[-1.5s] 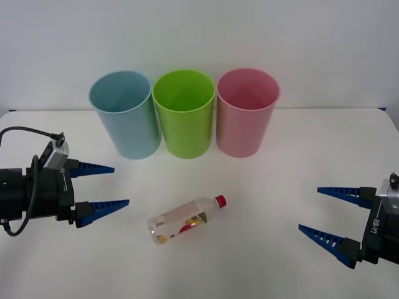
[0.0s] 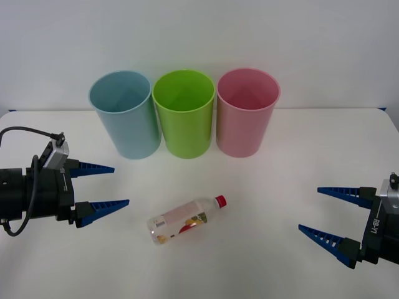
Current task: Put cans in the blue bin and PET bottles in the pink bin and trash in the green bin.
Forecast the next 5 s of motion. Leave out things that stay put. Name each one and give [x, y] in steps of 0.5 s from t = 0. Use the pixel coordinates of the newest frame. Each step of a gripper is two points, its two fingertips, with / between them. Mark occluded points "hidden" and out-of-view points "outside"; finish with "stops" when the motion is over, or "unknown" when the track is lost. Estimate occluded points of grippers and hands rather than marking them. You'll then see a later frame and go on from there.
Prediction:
robot's left gripper: [127, 202]/[114, 172] [124, 206]/[112, 174] [122, 234]/[117, 191] [128, 241]/[127, 194] [151, 245]/[147, 198] [164, 239]/[155, 198] [173, 240]/[162, 200] [174, 238]/[163, 201] [179, 234]/[167, 195] [185, 233]/[173, 196] [188, 239]/[176, 203]

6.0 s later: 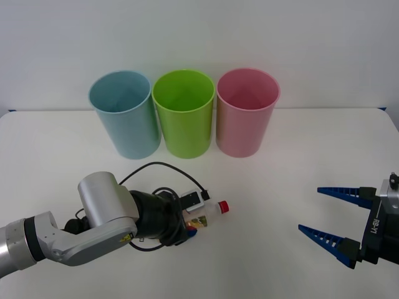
clear PET bottle with red cap: [185, 221] [194, 213] [203, 205] [209, 181] [214, 157] [227, 110] [240, 62] [246, 49] [251, 41] [256, 39] [259, 40]
robot's left gripper: [195, 229]/[188, 212] [198, 222]/[195, 212] [213, 214]/[209, 203] [222, 188]/[216, 179] [225, 163]/[217, 155] [238, 114]/[229, 107] [255, 62]/[245, 58] [259, 30]/[247, 26] [267, 30]/[256, 26] [267, 39]/[257, 34] [271, 39]/[260, 34]

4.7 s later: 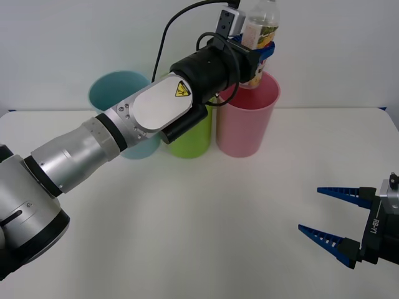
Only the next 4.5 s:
clear PET bottle with red cap: [259, 42] [259, 38] [258, 37] [252, 83] [243, 119] [241, 122] stops
robot's left gripper: [270, 41]/[260, 36] [270, 37]/[260, 33] [269, 36]/[259, 32] [283, 43]/[247, 25] [286, 44]/[249, 25] [270, 53]/[238, 32] [219, 96]/[194, 72] [170, 155]/[156, 127] [151, 179]/[136, 149] [141, 199]/[123, 169]

